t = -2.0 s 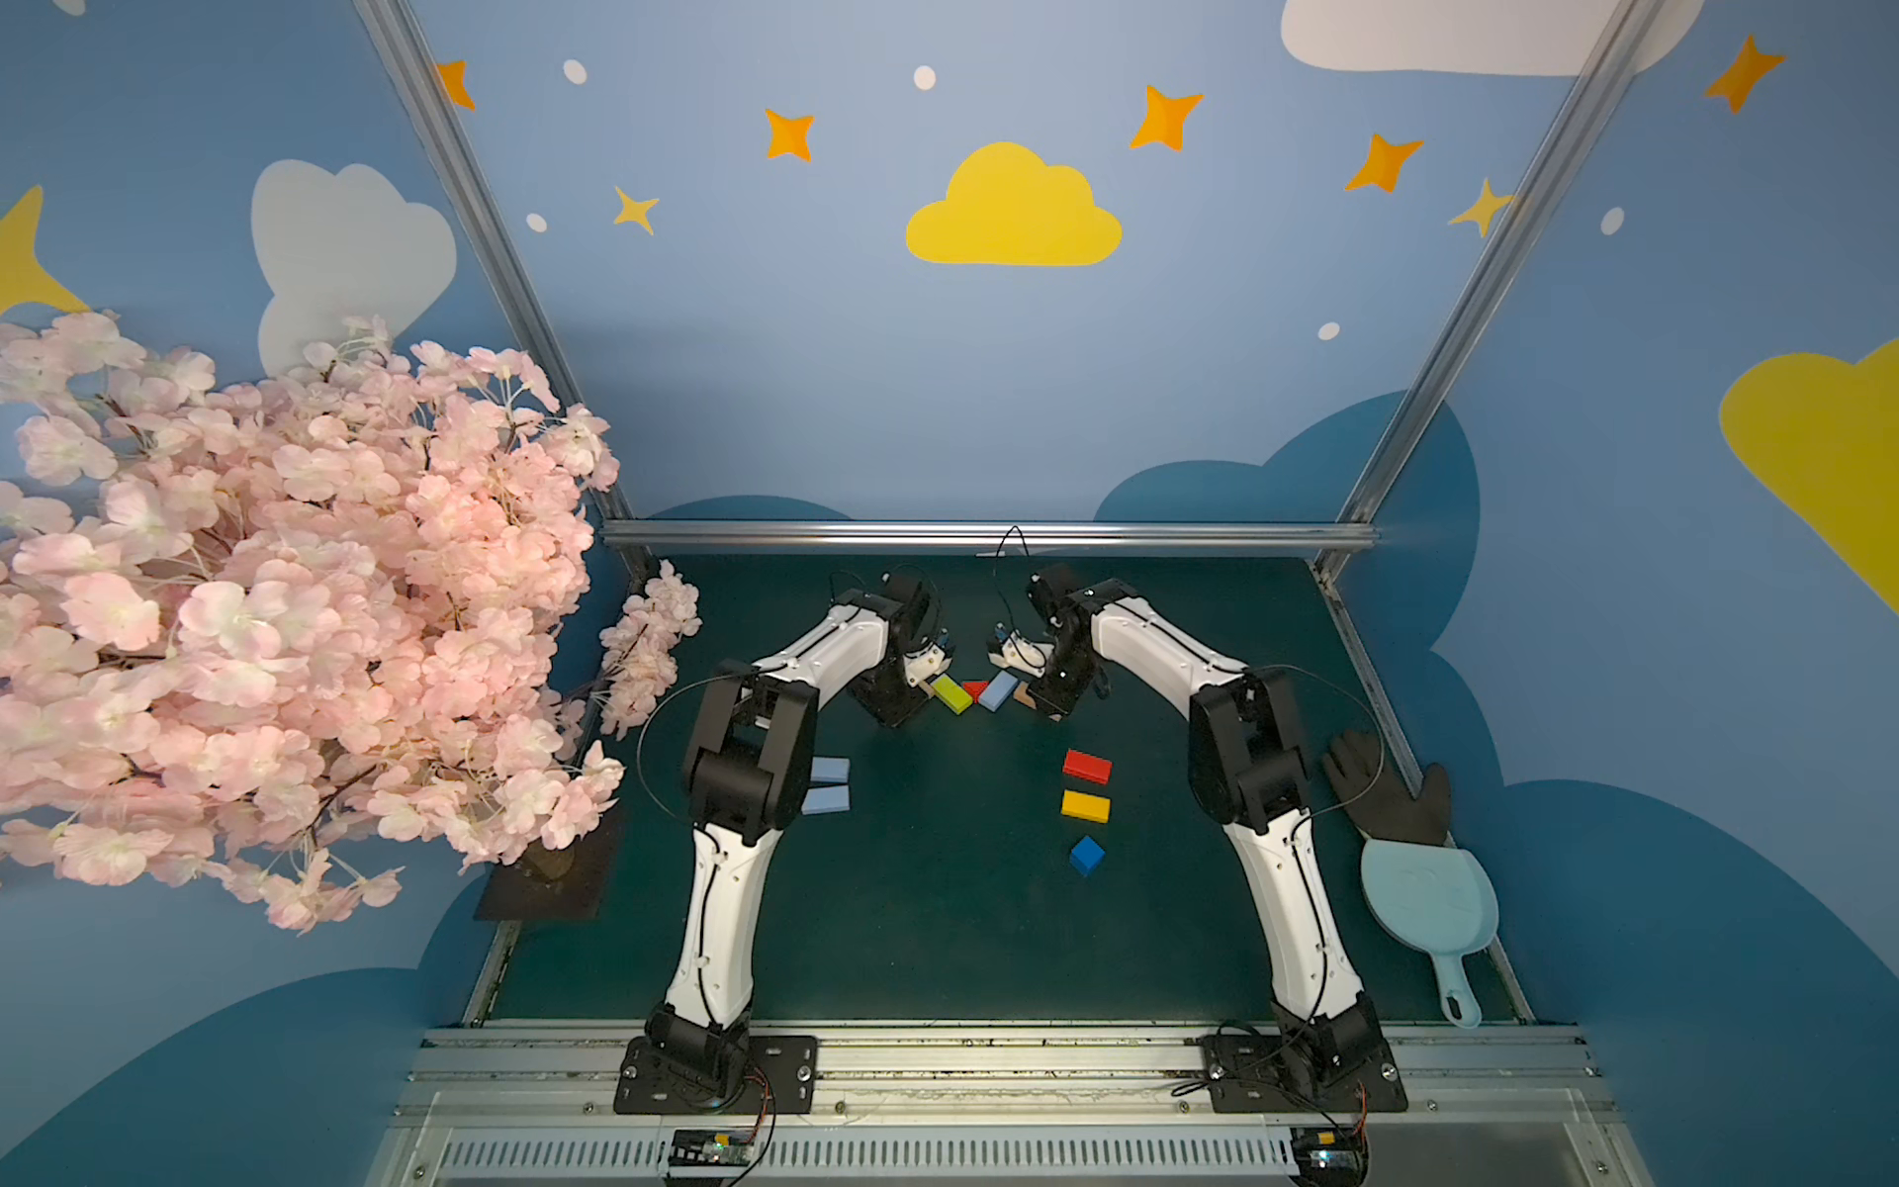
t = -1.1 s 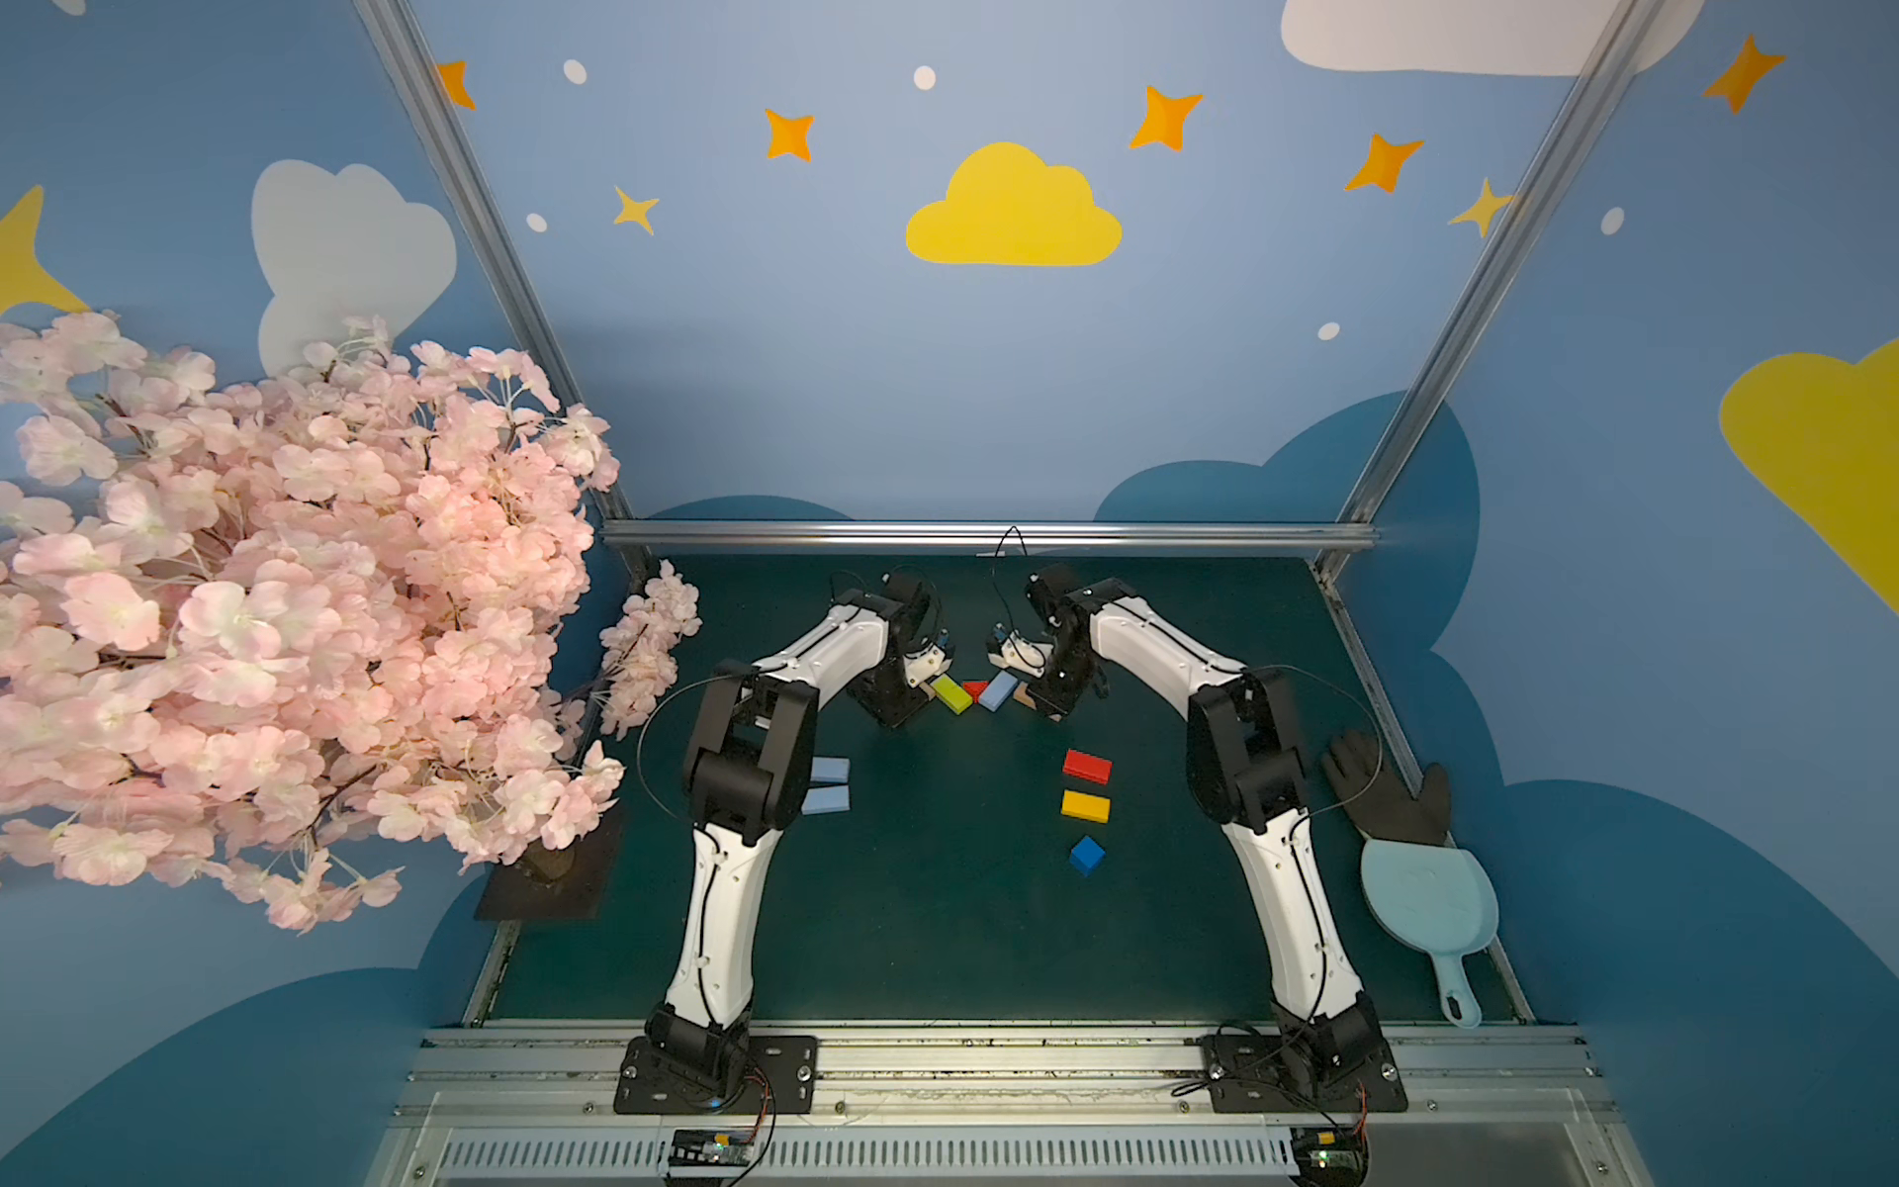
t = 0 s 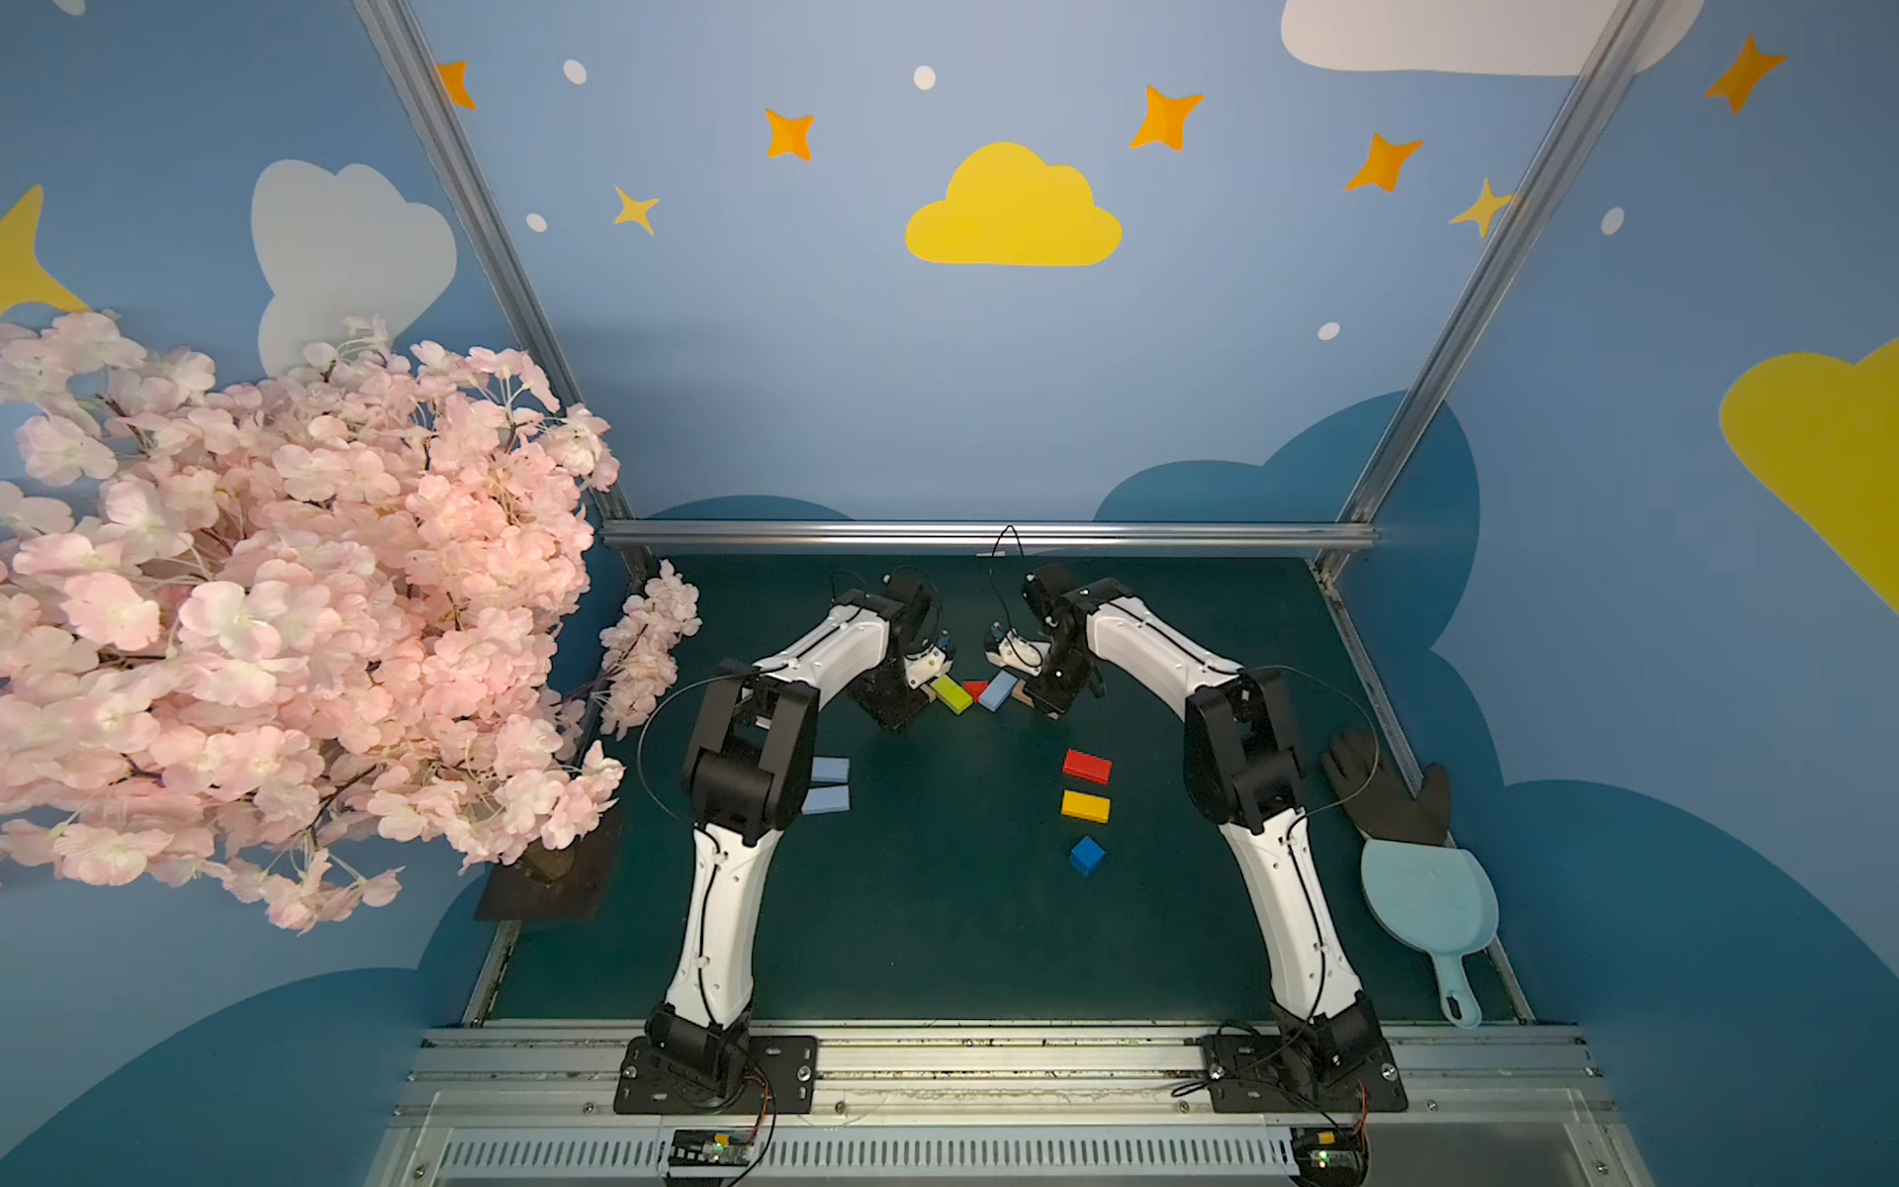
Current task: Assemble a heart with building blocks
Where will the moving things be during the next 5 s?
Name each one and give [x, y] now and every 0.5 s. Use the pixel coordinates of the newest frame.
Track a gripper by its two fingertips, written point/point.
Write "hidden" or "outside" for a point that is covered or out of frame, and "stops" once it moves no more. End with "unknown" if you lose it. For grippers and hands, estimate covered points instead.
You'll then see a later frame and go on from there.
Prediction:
left gripper: [905, 700]/[923, 718] [905, 700]/[923, 718] [905, 700]/[923, 718] [905, 703]/[923, 721] [905, 703]/[923, 721] [905, 703]/[923, 721] [905, 703]/[923, 721] [903, 701]/[925, 721] [895, 700]/[921, 723] [852, 706]/[870, 734] [825, 729]/[824, 762]
right gripper: [1041, 694]/[1030, 712] [1041, 692]/[1030, 712] [1041, 691]/[1030, 712] [1039, 691]/[1027, 712] [1039, 691]/[1027, 712] [1039, 691]/[1027, 712] [1039, 691]/[1027, 712] [1039, 691]/[1027, 712] [1055, 689]/[1041, 717] [1099, 696]/[1082, 726] [1113, 711]/[1095, 739]

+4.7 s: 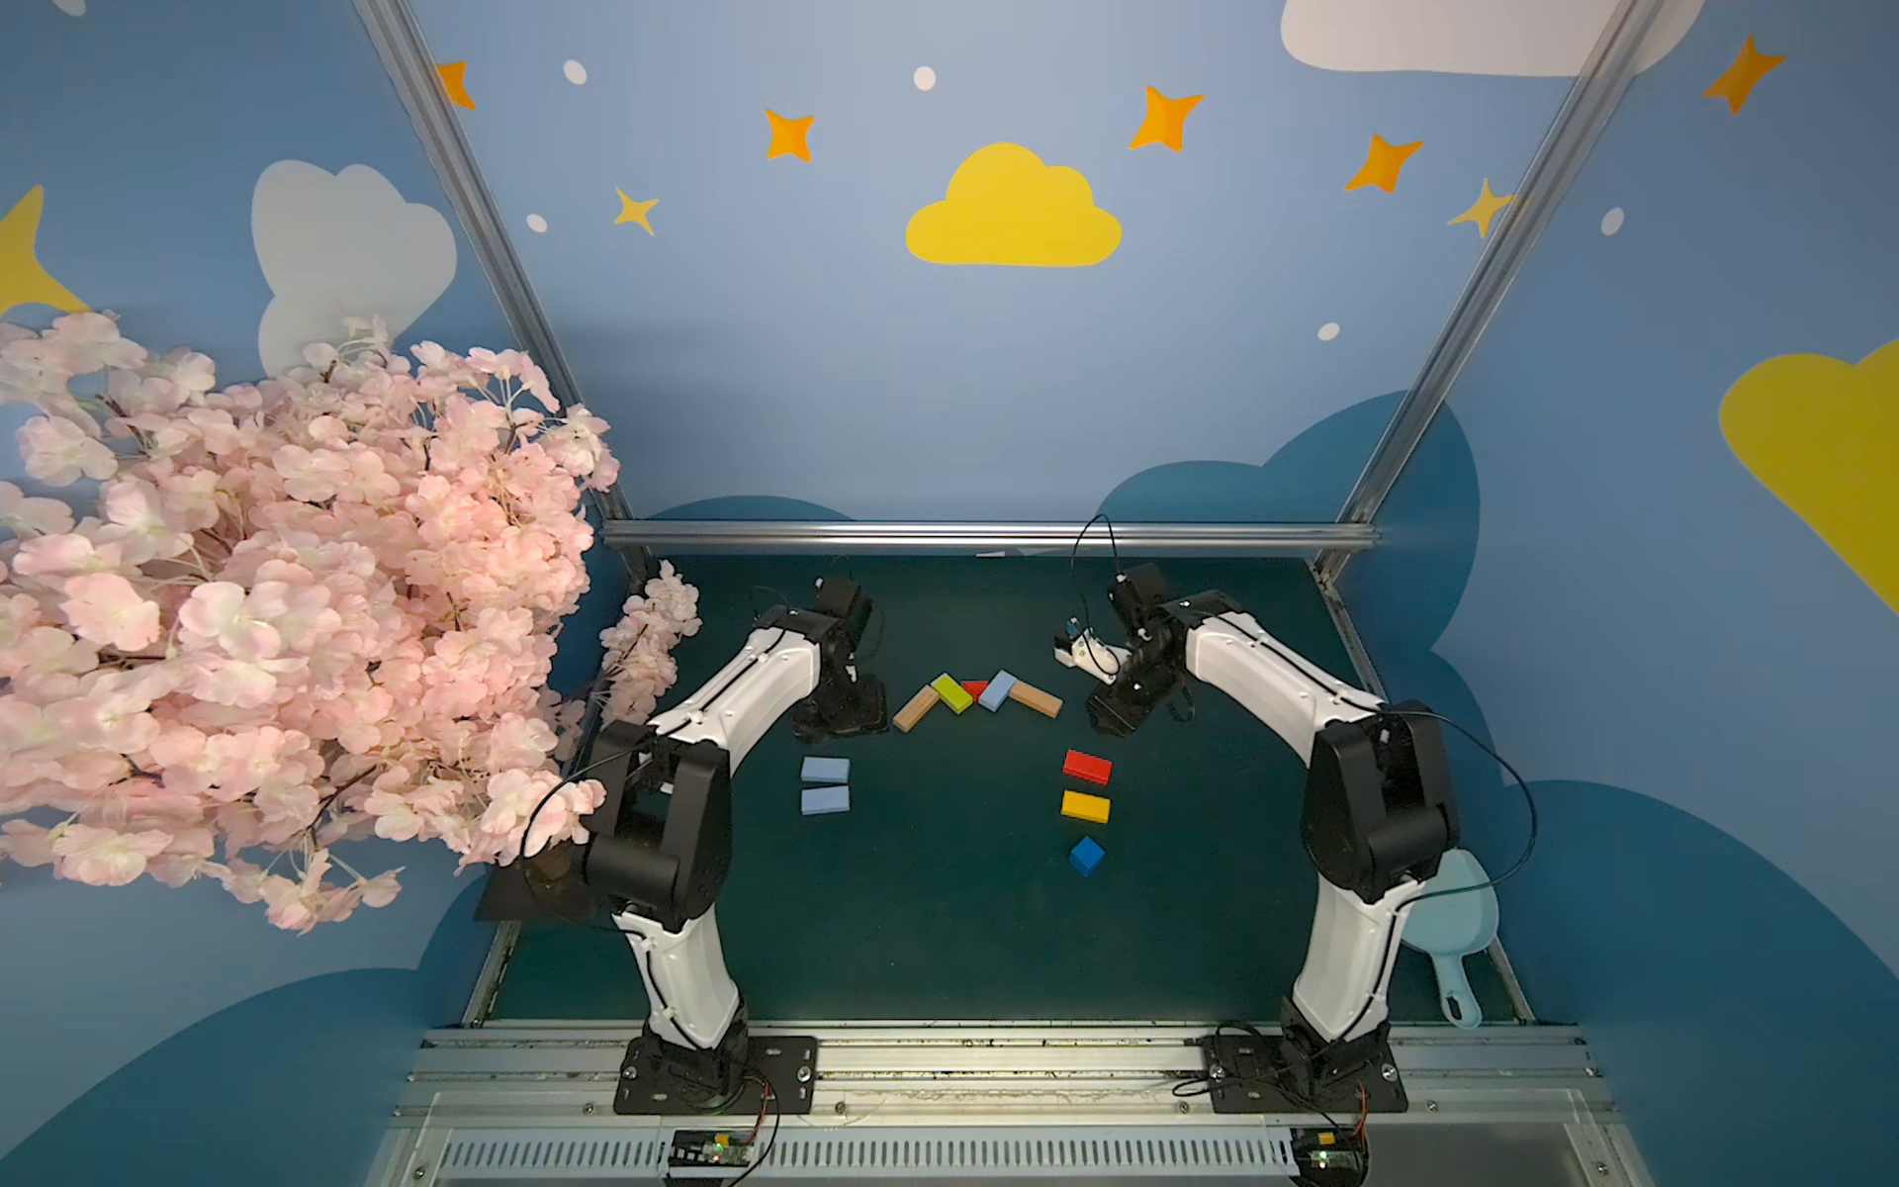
left gripper: [831, 709]/[846, 739] [822, 742]/[810, 777] [831, 748]/[817, 780] [834, 751]/[819, 777] [834, 754]/[819, 778] [834, 756]/[819, 780] [835, 761]/[822, 781] [839, 765]/[825, 786] stops
right gripper: [1119, 700]/[1101, 730] [1110, 718]/[1092, 745] [1109, 722]/[1091, 749] [1105, 730]/[1088, 757] [1097, 744]/[1083, 774] [1093, 755]/[1080, 784] stops

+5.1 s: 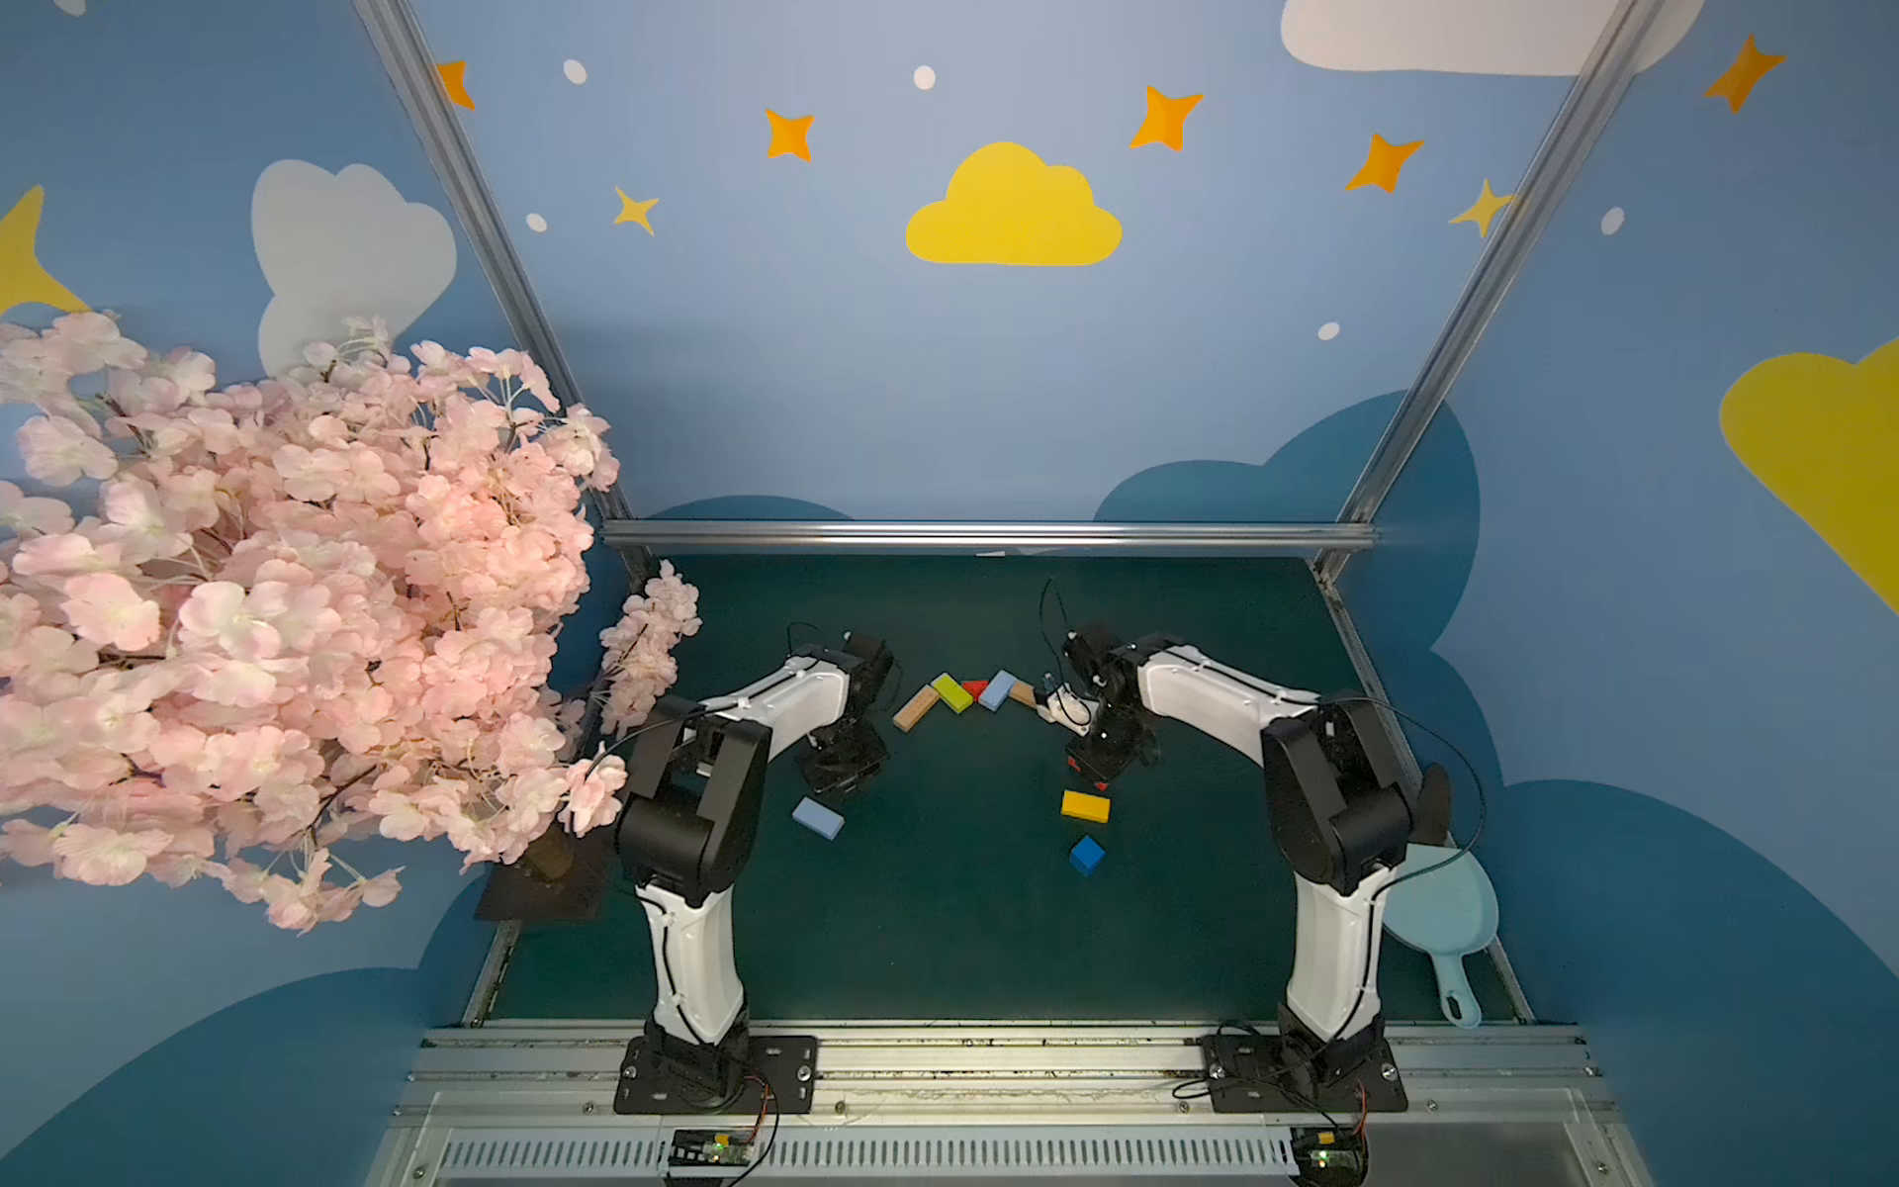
red rectangular block: [1089, 769] [1096, 725] [1099, 729] [1104, 739] [1103, 739] [1101, 739] [1102, 741] [1104, 746] [1098, 747] [1073, 746] [1047, 744]
left gripper: [852, 769]/[837, 789] [925, 785]/[910, 806] [944, 755]/[929, 776] [942, 745]/[927, 766] [937, 735]/[922, 756] [935, 733]/[920, 754] [935, 732]/[920, 753] [941, 726]/[921, 751] [941, 710]/[913, 740] [910, 706]/[879, 736] [878, 721]/[846, 751]
right gripper: [1095, 760]/[1083, 780] [1110, 719]/[1084, 722] [1114, 723]/[1087, 726] [1119, 733]/[1092, 736] [1117, 733]/[1091, 736] [1116, 733]/[1089, 736] [1117, 735]/[1090, 738] [1119, 740]/[1092, 743] [1113, 741]/[1086, 742] [1088, 741]/[1063, 738] [1062, 742]/[1038, 732]

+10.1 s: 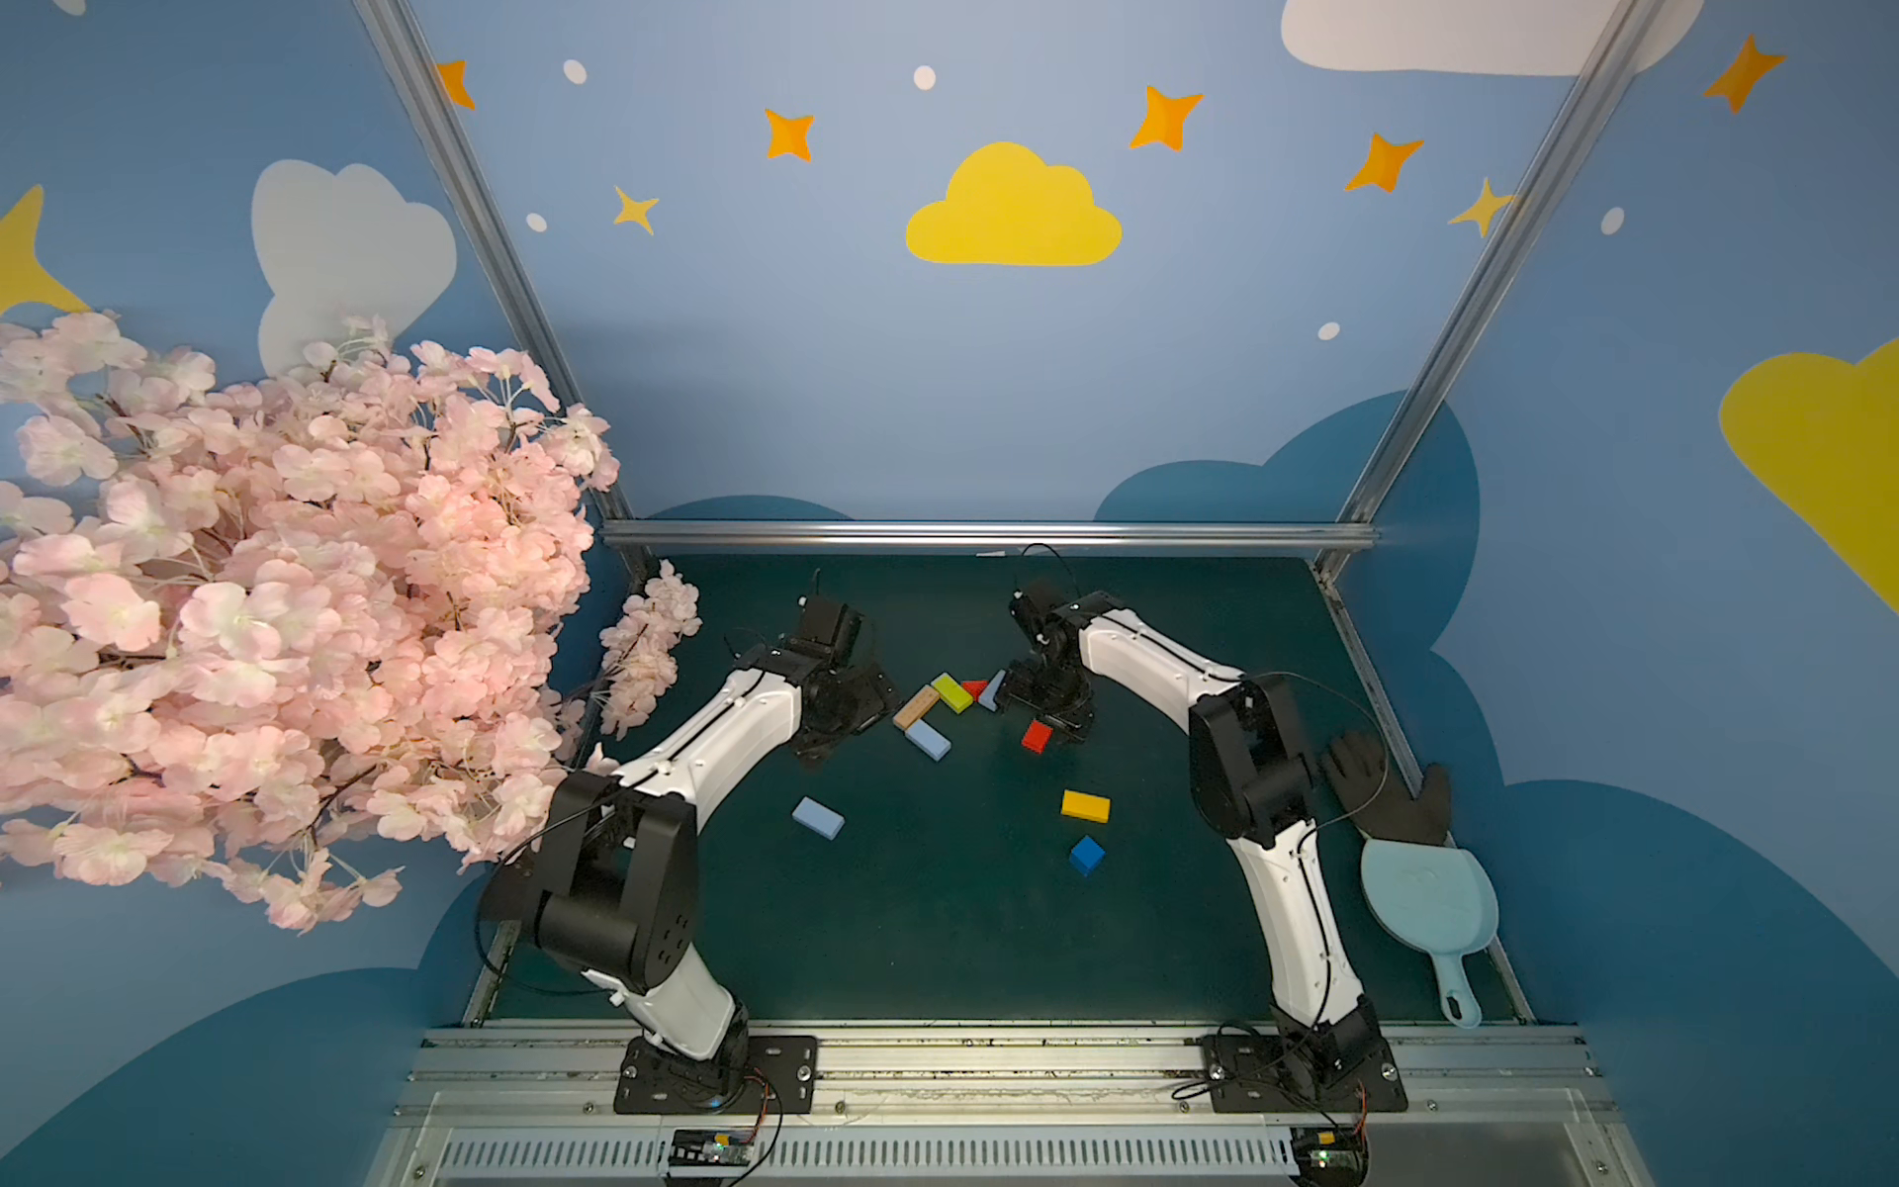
light blue block: [816, 816] [816, 816] [816, 816] hidden hidden hidden hidden hidden hidden [958, 763] [958, 763]
left gripper: [852, 715]/[819, 745] [828, 798]/[795, 834] [831, 807]/[804, 840] [828, 809]/[807, 836] [825, 810]/[810, 832] [875, 827]/[860, 848] [956, 795]/[941, 816] [968, 774]/[953, 794] [972, 761]/[954, 784] [975, 754]/[951, 779] [955, 725]/[924, 754]
right gripper: [1062, 730]/[1024, 712] [1116, 754]/[1074, 751] [1104, 795]/[1083, 828] [1098, 798]/[1083, 827] [1093, 801]/[1083, 825] [1118, 796]/[1104, 818] [1125, 784]/[1107, 802] [1131, 779]/[1111, 795] [1133, 774]/[1111, 788] [1131, 768]/[1108, 781] [1109, 759]/[1083, 762]

